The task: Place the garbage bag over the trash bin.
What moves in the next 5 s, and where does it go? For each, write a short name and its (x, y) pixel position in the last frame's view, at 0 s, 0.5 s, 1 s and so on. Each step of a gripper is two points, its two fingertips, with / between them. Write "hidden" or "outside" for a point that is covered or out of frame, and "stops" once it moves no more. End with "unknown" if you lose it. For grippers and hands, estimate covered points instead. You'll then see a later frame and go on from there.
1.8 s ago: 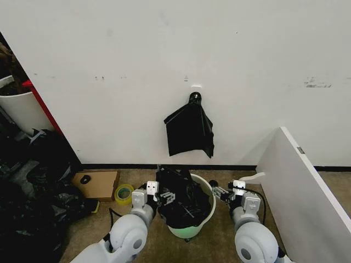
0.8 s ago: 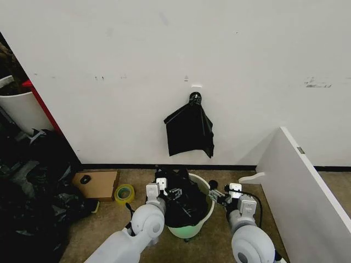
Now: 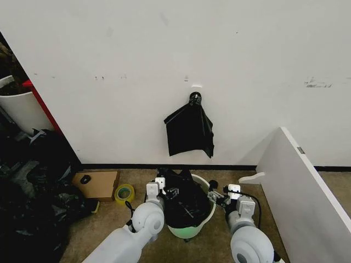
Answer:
black garbage bag: (183, 198) (184, 199) (185, 199) (184, 195) (178, 187) (173, 184) (177, 188) (181, 191) stops
light green trash bin: (188, 206) (188, 206) (188, 205) (188, 201) (178, 190) (175, 183) (180, 188) (184, 191) (185, 194) (185, 197) (185, 199)
robot's left gripper: (161, 186)/(176, 185) (161, 187)/(177, 187) (165, 189)/(172, 189) (165, 187)/(166, 187) (160, 173)/(161, 173) (157, 166)/(158, 166) (163, 167)/(164, 168) (168, 170)/(169, 170) (168, 169)/(169, 170) (168, 171)/(169, 172) (169, 173)/(170, 174)
robot's right gripper: (233, 188)/(212, 186) (232, 189)/(211, 187) (232, 190)/(210, 187) (231, 190)/(210, 187) (230, 175)/(207, 176) (212, 165)/(192, 182) (198, 169)/(185, 188) (190, 176)/(186, 183) (187, 177)/(187, 177) (201, 161)/(201, 161) (212, 164)/(212, 164)

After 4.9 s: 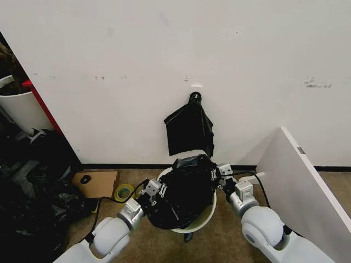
black garbage bag: (182, 192) (182, 193) (182, 191) (179, 184) (178, 181) (179, 182) (179, 182) (180, 181) (179, 181) (177, 182) (177, 180)
light green trash bin: (185, 200) (183, 197) (182, 194) (178, 187) (177, 184) (178, 186) (178, 186) (178, 184) (175, 182) stops
robot's left gripper: (169, 173)/(170, 174) (164, 170)/(165, 171) (160, 166)/(161, 166) (151, 164)/(152, 164) (152, 164)/(153, 164) (153, 166)/(155, 166) (153, 165)/(154, 165) (151, 163)/(152, 163) (150, 161)/(151, 161) stops
robot's right gripper: (210, 162)/(210, 162) (218, 171)/(218, 171) (219, 174)/(219, 174) (228, 164)/(217, 165) (223, 181)/(206, 177) (212, 187)/(203, 184) (207, 186)/(206, 186) (215, 190)/(215, 190) (210, 207)/(210, 207) (202, 213)/(201, 213) (202, 208)/(201, 208)

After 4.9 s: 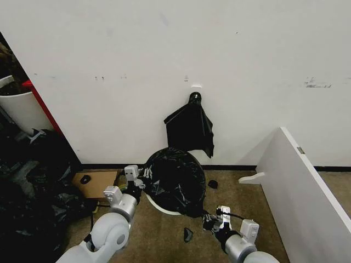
black garbage bag: (175, 182) (179, 174) (182, 179) (185, 181) (189, 182) (191, 183) (190, 181) (182, 176) (180, 174) (184, 176) (186, 176)
light green trash bin: (175, 182) (178, 175) (181, 180) (184, 181) (188, 182) (191, 183) (190, 181) (184, 176) (182, 175) (185, 176) (186, 177)
robot's left gripper: (150, 160)/(151, 159) (152, 160)/(152, 160) (156, 159)/(157, 159) (160, 159)/(161, 159) (166, 160)/(167, 160) (168, 160)/(169, 161) (166, 159)/(167, 160) (159, 153)/(160, 154) (154, 154)/(155, 154) (157, 158)/(158, 157) (158, 160)/(159, 160)
robot's right gripper: (198, 209)/(198, 209) (227, 199)/(217, 197) (222, 182)/(201, 190) (203, 191)/(185, 199) (205, 190)/(188, 196) (201, 194)/(193, 196) (197, 195)/(197, 195) (191, 199)/(191, 199) (186, 212)/(186, 212) (196, 212)/(196, 212) (198, 214)/(198, 214)

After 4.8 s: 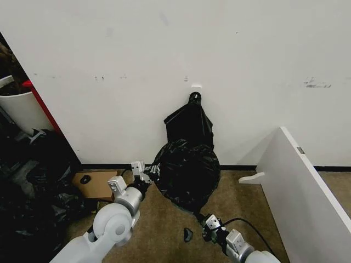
black garbage bag: (186, 176) (184, 176) (185, 178) (187, 180) (191, 185) (198, 191) (200, 196) (201, 198) (202, 199) (201, 199) (199, 198)
light green trash bin: (187, 177) (185, 177) (186, 179) (187, 181) (191, 185) (198, 191) (199, 196) (201, 198) (202, 199) (201, 199) (199, 198)
robot's left gripper: (158, 159)/(159, 159) (157, 160)/(158, 159) (149, 153)/(150, 153) (156, 159)/(157, 159) (171, 165)/(172, 165) (176, 169)/(177, 170) (179, 175)/(180, 175) stops
robot's right gripper: (197, 214)/(197, 214) (203, 207)/(199, 211) (222, 200)/(208, 207) (211, 193)/(207, 194) (200, 195)/(200, 196) (192, 197)/(192, 197) (191, 200)/(191, 200) (197, 199)/(197, 199) (189, 194)/(189, 194) (188, 193)/(188, 193) (190, 190)/(190, 190)

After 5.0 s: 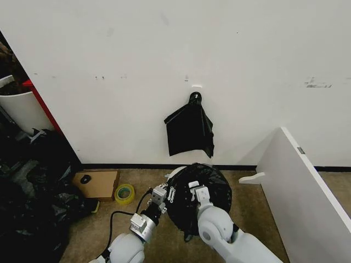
black garbage bag: (199, 198) (197, 196) (200, 198) (201, 198) (202, 198) (201, 196) (202, 197) (203, 200) (204, 203) stops
light green trash bin: (199, 198) (197, 196) (200, 198) (201, 198) (202, 198) (201, 196) (202, 197) (203, 200) (204, 203) stops
robot's right gripper: (190, 190)/(190, 190) (189, 187)/(189, 187) (189, 186)/(189, 186) (193, 186)/(193, 186) (188, 186)/(188, 186) (192, 185)/(192, 185) (183, 191)/(183, 191) (189, 190)/(189, 190) (190, 188)/(190, 188) (192, 188)/(192, 188) (191, 191)/(190, 191)

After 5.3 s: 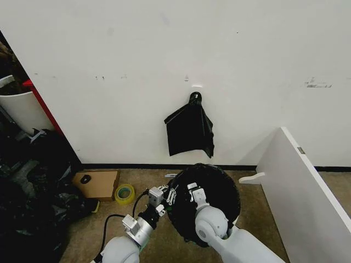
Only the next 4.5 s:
black garbage bag: (204, 204) (206, 205) (198, 198) (187, 190) (183, 188) (179, 188) (176, 190) stops
light green trash bin: (204, 204) (206, 205) (198, 198) (187, 191) (184, 190) (181, 191) stops
robot's left gripper: (178, 176)/(179, 177) (182, 178)/(183, 178) (174, 172)/(175, 172) (161, 169)/(162, 169) (155, 171)/(156, 171) (154, 180)/(155, 180) stops
robot's right gripper: (189, 191)/(189, 191) (193, 197)/(192, 197) (193, 193)/(193, 193) (202, 183)/(201, 183) (207, 184)/(201, 184) (215, 182)/(199, 182) (218, 195)/(203, 194) (214, 202)/(204, 201) (214, 205)/(202, 207) (206, 206)/(199, 208)

